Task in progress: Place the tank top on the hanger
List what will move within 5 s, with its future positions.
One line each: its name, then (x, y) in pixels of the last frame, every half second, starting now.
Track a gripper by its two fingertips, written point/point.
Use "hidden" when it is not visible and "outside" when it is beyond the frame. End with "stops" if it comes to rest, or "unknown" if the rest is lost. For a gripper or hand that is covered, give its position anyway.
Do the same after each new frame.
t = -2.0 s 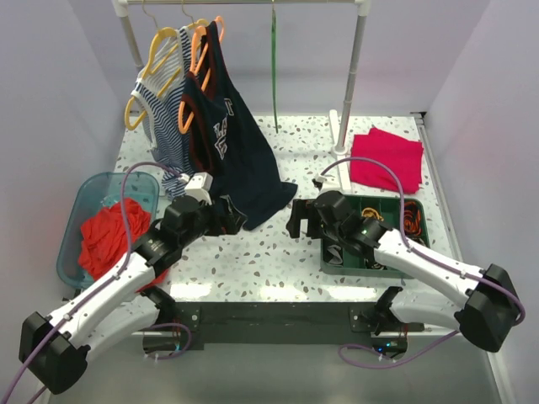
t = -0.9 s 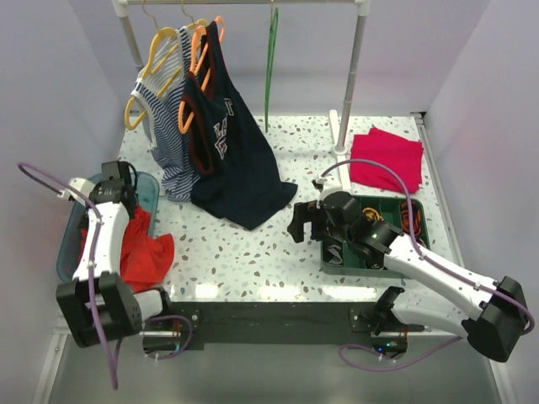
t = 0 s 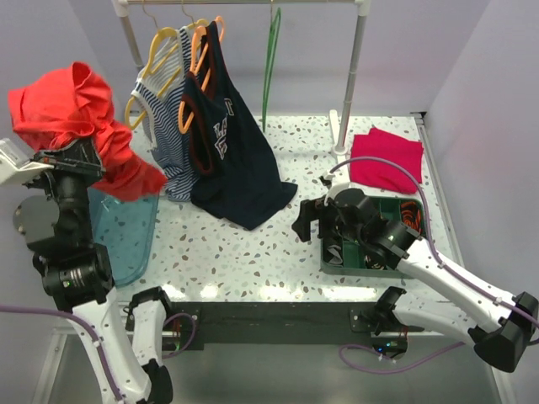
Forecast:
red tank top: (83, 126) (189, 170) (238, 239) (259, 274) (256, 274) (255, 274) (255, 274) (255, 274) (251, 244) (246, 215) (248, 217)
robot's left gripper: (84, 133)/(86, 132) (167, 154)/(169, 155) (224, 205)/(225, 205) (240, 267)/(254, 269) (231, 243)/(245, 245) (245, 238)/(259, 244) (259, 245)/(270, 252) (264, 247)/(264, 247) (240, 182)/(240, 182) (168, 82)/(168, 82) (201, 136)/(201, 136)
robot's right gripper: (293, 226)/(320, 218) (293, 215)/(320, 207) (295, 218)/(323, 212) (292, 236)/(317, 233) (273, 266)/(296, 254) (289, 260)/(309, 253) (290, 283)/(304, 277) (290, 284)/(295, 282) (296, 238)/(297, 238) (310, 138)/(310, 138) (296, 197)/(296, 197)

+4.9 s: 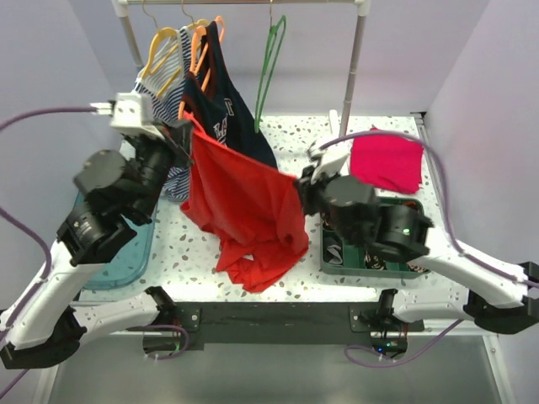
red tank top: (246, 210) (255, 246) (255, 247) (255, 247) (255, 246) (255, 242) (255, 215) (234, 188) (238, 225) (243, 238) (244, 238)
robot's left gripper: (191, 118)/(191, 118) (265, 211)/(271, 216) (213, 224)/(227, 220) (195, 252)/(208, 244) (206, 250)/(209, 249) (202, 214)/(202, 214) (189, 154)/(189, 154) (187, 116)/(188, 116) (222, 228)/(234, 231) (212, 216)/(233, 218) (215, 215)/(234, 217)
robot's right gripper: (295, 179)/(296, 179) (306, 229)/(329, 221) (280, 234)/(299, 227) (286, 239)/(304, 233) (288, 237)/(300, 234) (292, 223)/(292, 223) (298, 155)/(298, 155) (307, 119)/(308, 119) (304, 219)/(305, 219) (289, 199)/(306, 194) (243, 82)/(276, 80)

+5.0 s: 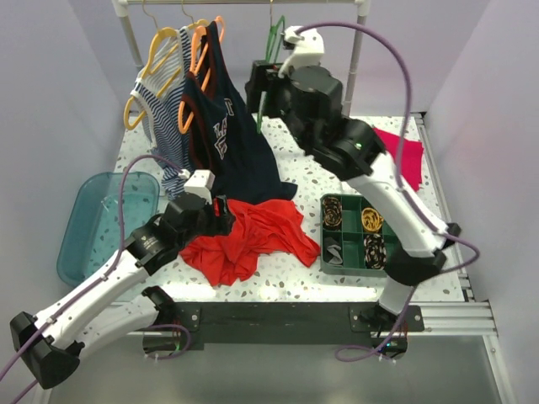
green hanger: (270, 66) (271, 64) (275, 67) (274, 64) (275, 62) (275, 63) (275, 64) (285, 57) (286, 64) (304, 114) (315, 204)
robot's left gripper: (214, 215)/(234, 217) (213, 212)/(232, 214) (211, 212)/(231, 215) (211, 213)/(231, 216) (212, 213)/(231, 216) (211, 213)/(231, 216) (212, 213)/(232, 217) (212, 213)/(232, 217) (212, 215)/(231, 218) (217, 229)/(236, 231) (231, 239)/(247, 242)
robot's right gripper: (248, 84)/(280, 81) (243, 89)/(264, 87) (259, 80)/(275, 78) (272, 75)/(292, 72) (296, 62)/(323, 51) (288, 77)/(309, 67) (283, 75)/(299, 68) (293, 69)/(294, 69) (293, 72)/(294, 72) (317, 121)/(318, 120) (330, 213)/(331, 213)

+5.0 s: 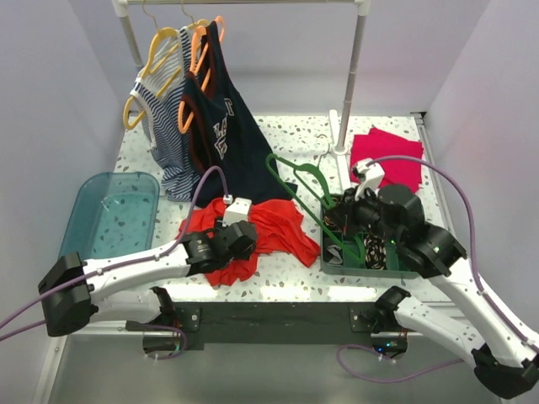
green hanger: (316, 203) (309, 235) (297, 238) (281, 232) (269, 230) (259, 230) (251, 228) (247, 225) stops
robot's left gripper: (230, 240)/(247, 244) (238, 228)/(238, 228) (231, 211)/(231, 211) (227, 205)/(227, 205) (221, 197)/(221, 197) (216, 194)/(216, 194) (215, 190)/(232, 197) (229, 187)/(249, 198) (211, 185)/(235, 195) (222, 191)/(245, 206) (241, 190)/(247, 194)
robot's right gripper: (327, 211)/(328, 211) (332, 240)/(332, 240) (312, 249)/(312, 249) (296, 241)/(296, 241) (285, 237)/(286, 237) (282, 239)/(282, 239) (262, 236)/(262, 236) (258, 232)/(259, 231) stops

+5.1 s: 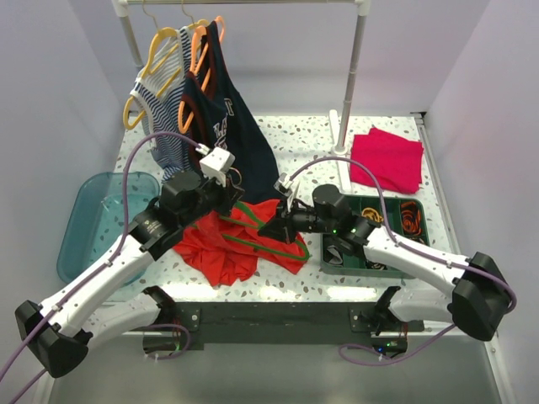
green hanger: (244, 224) (236, 221) (231, 220) (228, 218) (228, 217) (227, 216) (224, 215) (224, 215) (227, 215) (236, 213) (245, 203)
robot's left gripper: (242, 190)/(243, 190) (229, 189)/(229, 189) (215, 187)/(215, 187) (215, 186)/(215, 186) (215, 184)/(215, 184) (213, 185)/(213, 185) (208, 184)/(208, 184) (207, 186)/(207, 186) (213, 185)/(213, 185) (225, 183)/(225, 183) (232, 171)/(232, 171)
robot's right gripper: (259, 232)/(259, 231) (259, 225)/(274, 212) (292, 233)/(303, 227) (284, 269)/(292, 261) (284, 267)/(292, 260) (287, 254)/(288, 254) (292, 234)/(292, 234) (292, 215)/(292, 215) (289, 208)/(289, 207) (281, 198)/(282, 198) (276, 192)/(277, 192)

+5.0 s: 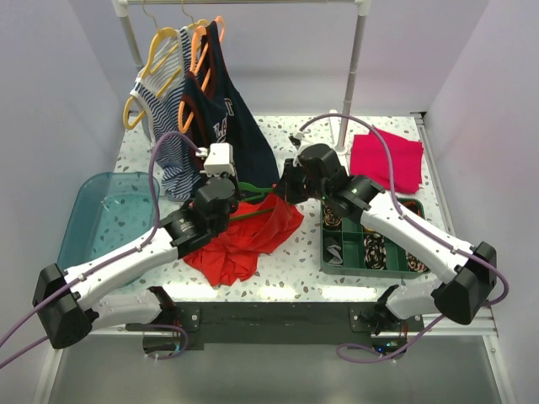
red tank top: (239, 235) (240, 233) (238, 230) (238, 228) (244, 224) (264, 200) (297, 149) (293, 133) (311, 128) (308, 144) (303, 173)
green hanger: (246, 202) (261, 190) (263, 185) (269, 186) (288, 183) (302, 147) (324, 68) (316, 41) (353, 39) (319, 74) (303, 128)
robot's left gripper: (233, 171)/(233, 171) (245, 159)/(245, 159) (246, 148)/(246, 148) (253, 144)/(253, 144) (248, 124)/(280, 143) (204, 102)/(239, 125) (188, 109)/(222, 129) (203, 126)/(236, 144) (208, 144)/(241, 155) (216, 156)/(247, 165) (214, 162)/(244, 171)
robot's right gripper: (276, 191)/(276, 191) (269, 177)/(292, 166) (275, 185)/(287, 162) (277, 191)/(277, 190) (301, 195)/(302, 194) (320, 162)/(321, 161) (341, 87)/(343, 86) (332, 53)/(334, 52) (363, 48)/(365, 47) (329, 104)/(331, 103) (306, 121)/(308, 120)

